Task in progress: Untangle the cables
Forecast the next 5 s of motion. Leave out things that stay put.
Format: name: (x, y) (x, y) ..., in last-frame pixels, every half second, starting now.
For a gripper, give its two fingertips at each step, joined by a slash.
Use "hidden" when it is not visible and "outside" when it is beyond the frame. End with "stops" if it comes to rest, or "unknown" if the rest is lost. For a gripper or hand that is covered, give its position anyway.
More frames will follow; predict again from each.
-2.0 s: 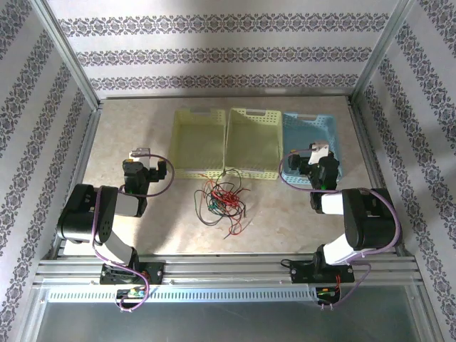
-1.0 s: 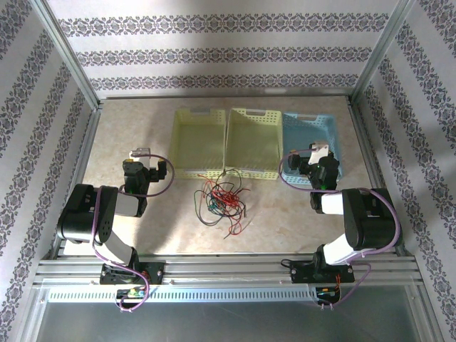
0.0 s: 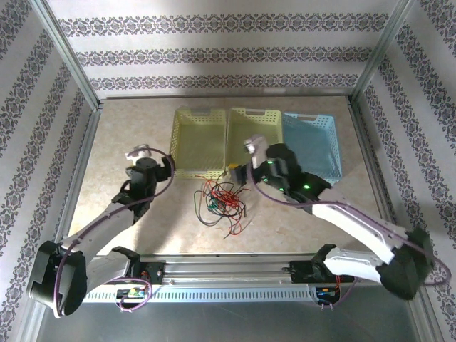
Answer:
red cable: (219, 192) (219, 194) (224, 188) (234, 168) (244, 149) (258, 142) (247, 148) (248, 149) (256, 146) (264, 144) (295, 135)
red cable: (224, 198) (225, 199) (225, 198) (226, 193) (227, 189) stops
robot's left gripper: (140, 164)/(165, 157) (163, 186)/(185, 177) (177, 192)/(200, 192) (201, 194)/(219, 201) (207, 194)/(207, 194) (199, 182)/(218, 188) (226, 149)/(241, 159) (235, 153)/(235, 153) (232, 146)/(232, 146) (221, 149)/(221, 149) (207, 137)/(221, 140)
robot's right gripper: (232, 165)/(253, 153) (219, 197)/(226, 190) (221, 188)/(221, 188) (223, 172)/(223, 172) (248, 144)/(248, 144) (270, 138)/(270, 138) (251, 146)/(252, 146) (260, 142)/(260, 142) (282, 143)/(282, 143) (296, 144)/(296, 144) (327, 132)/(327, 132)

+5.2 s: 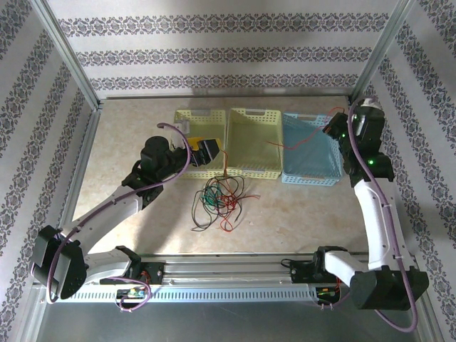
red cable: (311, 131) (315, 122) (311, 134) (306, 145) (304, 152) stops
red cable: (227, 188) (227, 188) (227, 188) (227, 188) (227, 188) (228, 186) (243, 174) (280, 152) (308, 139) (300, 160) (299, 157)
robot's left gripper: (203, 139)/(218, 141) (192, 153)/(211, 150) (184, 160)/(207, 157) (182, 170)/(206, 168) (186, 175)/(210, 174) (187, 181)/(210, 181) (194, 188)/(210, 189) (202, 188)/(205, 188) (204, 180)/(204, 180) (200, 180)/(202, 180) (201, 180)/(207, 180)
robot's right gripper: (337, 118)/(337, 118) (342, 104)/(342, 104) (314, 148)/(314, 148) (310, 147)/(323, 155) (238, 170)/(251, 167) (227, 183)/(227, 183) (237, 158)/(237, 158) (282, 127)/(282, 127) (316, 131)/(316, 131) (303, 150)/(313, 154) (256, 173)/(268, 171)

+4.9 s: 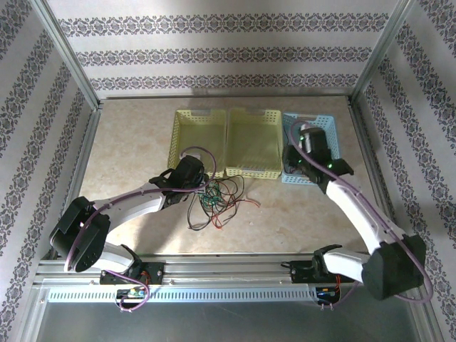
red cable: (229, 209) (229, 209) (229, 209) (228, 209) (229, 207) (232, 201) (244, 187) (261, 174) (274, 159) (287, 132) (292, 124)
black cable: (229, 196) (229, 196) (229, 196) (228, 196) (228, 196) (228, 194) (229, 194) (233, 195) (237, 196) stops
black cable: (204, 209) (204, 209) (204, 210) (204, 211) (204, 211) (203, 210) (204, 211) (209, 213) (213, 215) stops
black cable: (218, 199) (218, 199) (217, 199) (216, 199) (216, 199) (216, 199) (218, 200) (224, 200) (228, 200) stops
green cable: (210, 197) (210, 197) (210, 198) (209, 199) (208, 200) (207, 201) (208, 201) (215, 201) (220, 200) stops
robot's left gripper: (199, 179)/(205, 180) (203, 185)/(210, 186) (202, 186)/(208, 188) (202, 189)/(206, 189) (205, 188)/(208, 188) (205, 188)/(208, 188) (205, 188)/(208, 189) stops
robot's right gripper: (287, 152)/(299, 154) (239, 202)/(249, 197) (227, 217)/(235, 208) (223, 217)/(231, 206) (222, 215)/(230, 204) (227, 206)/(227, 206) (258, 169)/(258, 169) (291, 161)/(291, 161) (290, 144)/(290, 144) (314, 98)/(314, 98) (355, 61)/(355, 61)

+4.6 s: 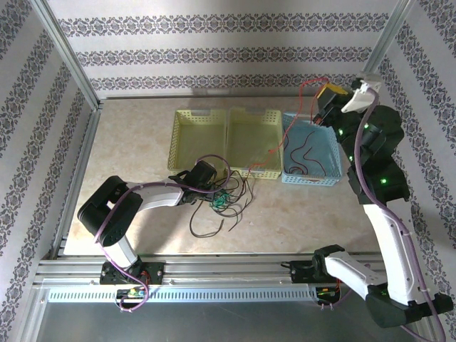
red cable: (290, 125) (293, 124) (296, 123) (300, 140) (336, 118) (325, 101) (332, 109) (335, 124) (320, 138) (314, 146) (312, 146)
robot's right gripper: (325, 87)/(326, 87) (365, 54)/(365, 54) (329, 85)/(329, 85) (337, 115)/(337, 115) (378, 73)/(379, 73) (352, 80)/(352, 80) (378, 73)/(378, 73) (360, 89)/(360, 89) (340, 126)/(340, 126) (328, 146)/(328, 146) (313, 151)/(323, 155)

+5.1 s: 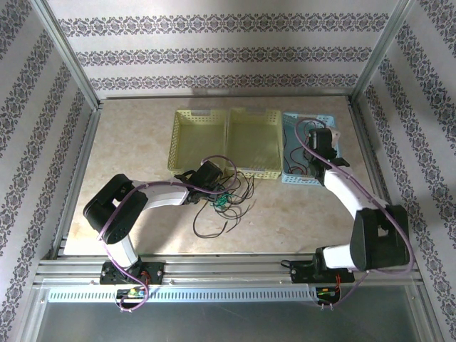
black cable: (239, 196) (244, 199) (244, 199) (265, 175) (287, 152) (294, 135) (273, 131) (264, 143) (263, 151) stops
robot's right gripper: (314, 148)/(325, 153) (280, 151)/(293, 151) (253, 191)/(263, 189) (259, 187)/(259, 187) (297, 148)/(297, 148) (321, 117)/(321, 117) (292, 94)/(292, 94) (265, 127)/(273, 128) (263, 145)/(274, 144) (250, 191)/(260, 189) (254, 189)/(260, 188)

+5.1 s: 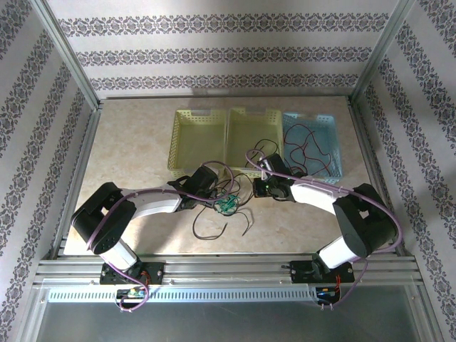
black cable: (219, 213) (230, 215) (272, 177) (292, 144) (268, 124) (247, 145) (247, 153) stops
robot's right gripper: (255, 188)/(257, 188) (269, 171)/(269, 171) (326, 132)/(326, 132) (330, 94)/(330, 94) (301, 66)/(301, 66) (264, 135)/(264, 135) (267, 144)/(276, 145) (250, 166)/(259, 165) (245, 188)/(254, 187) (248, 192)/(257, 190) (248, 190)/(250, 190)

